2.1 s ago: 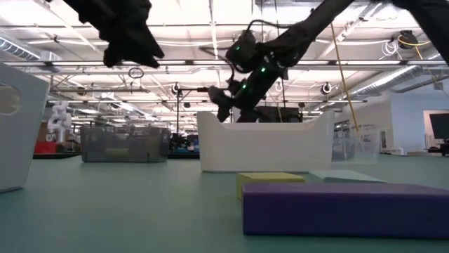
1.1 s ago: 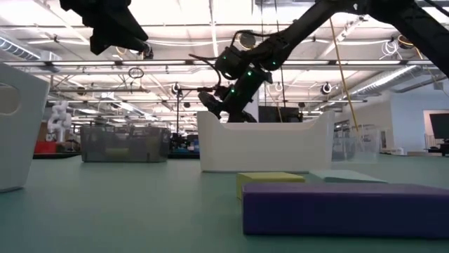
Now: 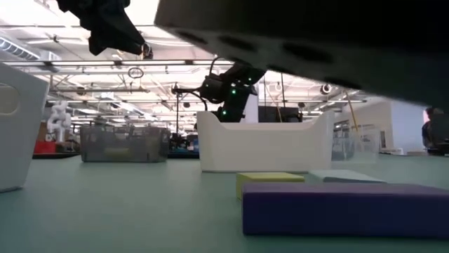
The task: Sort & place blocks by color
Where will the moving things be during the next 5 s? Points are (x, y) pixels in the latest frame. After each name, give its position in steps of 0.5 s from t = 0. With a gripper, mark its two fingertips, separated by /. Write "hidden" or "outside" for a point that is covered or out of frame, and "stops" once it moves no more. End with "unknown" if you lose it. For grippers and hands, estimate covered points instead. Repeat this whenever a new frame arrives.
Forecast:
purple block: hidden hidden hidden (233, 72) (267, 86) (301, 99) (324, 116) (330, 137) (335, 158) stops
robot's left gripper: (142, 53)/(144, 44) (142, 53)/(144, 44) (142, 53)/(144, 44) (144, 52)/(147, 45) (153, 40)/(157, 31) (160, 61)/(165, 53) (172, 72)/(177, 65) (171, 73)/(176, 66) (171, 73)/(176, 66) (171, 72)/(176, 63) (175, 49)/(178, 35)
robot's right gripper: (217, 164)/(226, 164) (226, 160)/(228, 160) (221, 137)/(223, 137) (233, 70)/(235, 71) (259, 17)/(259, 20) (299, 88)/(301, 89) (332, 113)/(334, 113) (330, 116)/(340, 116) (293, 82)/(302, 93) (286, 68)/(292, 81) (285, 37)/(287, 56)

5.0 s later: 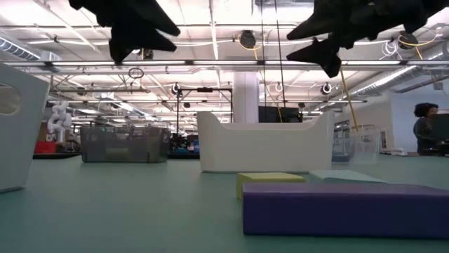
light blue block: (347, 183) (347, 183) (347, 183) (333, 184) (315, 185) (298, 186) (290, 187) (272, 153) (232, 19) hidden (228, 2)
yellow block: (270, 186) (270, 186) (270, 186) (258, 186) (243, 186) (228, 186) (224, 185) stops
robot's left gripper: (175, 49)/(178, 35) (173, 26)/(174, 6) (164, 15)/outside outside outside outside outside outside outside (178, 6)/outside (193, 20)/outside
robot's right gripper: (285, 37)/(287, 56) (292, 34)/(283, 54) (321, 73)/(287, 88) (368, 156)/(312, 157) (363, 187)/(305, 182) (323, 165)/(275, 163) (323, 174)/(283, 172) (315, 170)/(287, 169) (237, 13)/(233, 21) outside outside

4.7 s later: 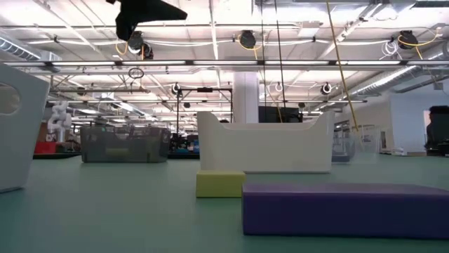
purple block: (352, 209) (352, 209) (352, 209) (352, 209) (352, 209) (352, 209) (352, 209) (352, 209) (352, 209) (343, 208) (331, 207)
light blue block: hidden (228, 2) (221, 7) (215, 12) (214, 15) (213, 10) hidden hidden hidden hidden hidden
robot's left gripper: (186, 14)/outside (197, 16)/outside (200, 24)/outside (204, 15)/(207, 4) (204, 15)/(206, 8) (206, 6)/outside outside outside outside outside outside
robot's right gripper: outside (234, 13)/(237, 9) (220, 15)/(223, 12) (218, 23)/(221, 19) (216, 25)/(220, 20) (257, 29)/(267, 16) (237, 26)/(243, 29) (272, 6)/(260, 44) outside/(298, 29) (361, 51)/(313, 94) (399, 205)/(323, 188)

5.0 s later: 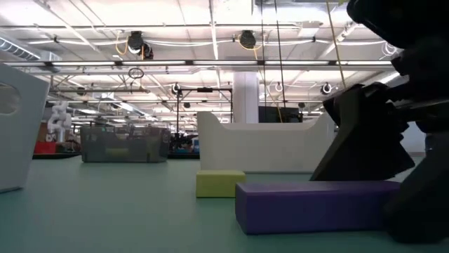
purple block: (331, 207) (304, 202) hidden hidden hidden (278, 32) (312, 79) (334, 119) (337, 150) (347, 159) (347, 159)
robot's left gripper: outside outside outside outside outside outside (191, 9)/outside (191, 28)/(194, 1) (191, 29)/(195, 2) (194, 36)/(198, 15) (191, 69)/(198, 63)
robot's right gripper: (399, 205)/(323, 188) (373, 208)/(346, 203) outside outside outside (274, 41)/(277, 37) (318, 99)/(319, 95) (339, 116)/(341, 113) (329, 121)/(333, 118) (321, 120)/(329, 117) (299, 112)/(308, 109)

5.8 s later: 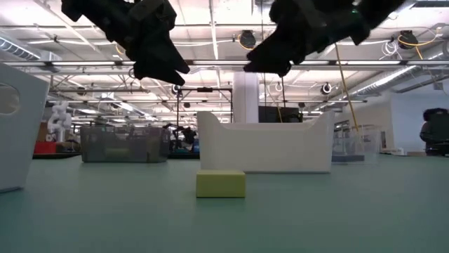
robot's left gripper: (185, 83)/(188, 72) (169, 78)/(171, 59) (153, 57)/(151, 25) (143, 48)/(138, 10) (140, 48)/(135, 9) (140, 49)/(136, 9) (140, 48)/(136, 9) (141, 48)/(136, 8) (140, 47)/(138, 7) (166, 46)/(170, 15) outside
robot's right gripper: (247, 65)/(247, 75) (251, 29)/(242, 47) (242, 69)/(226, 88) (213, 154)/(208, 154) (209, 157)/(208, 163) (203, 123)/(203, 143) (236, 174)/(229, 179) (241, 189)/(233, 187) (241, 151)/(235, 158) outside outside

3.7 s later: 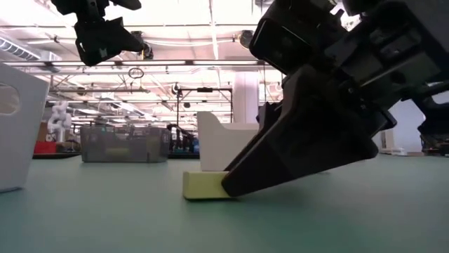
yellow block: (210, 186) hidden hidden hidden hidden (208, 1) hidden hidden (189, 6) (163, 71) (146, 114)
robot's left gripper: (141, 48)/(136, 8) (144, 44)/(143, 3) (195, 14)/outside outside outside (213, 7)/outside outside outside (191, 4)/outside (164, 76)/(166, 74) (152, 111)/(154, 109)
robot's right gripper: (237, 186)/(232, 185) (230, 36)/(224, 52) outside outside (224, 2)/outside (215, 10)/(217, 5) (219, 26)/(225, 18) (256, 41)/(260, 42) (285, 36)/(287, 42) (306, 57)/(306, 64) (316, 71)/(315, 76)

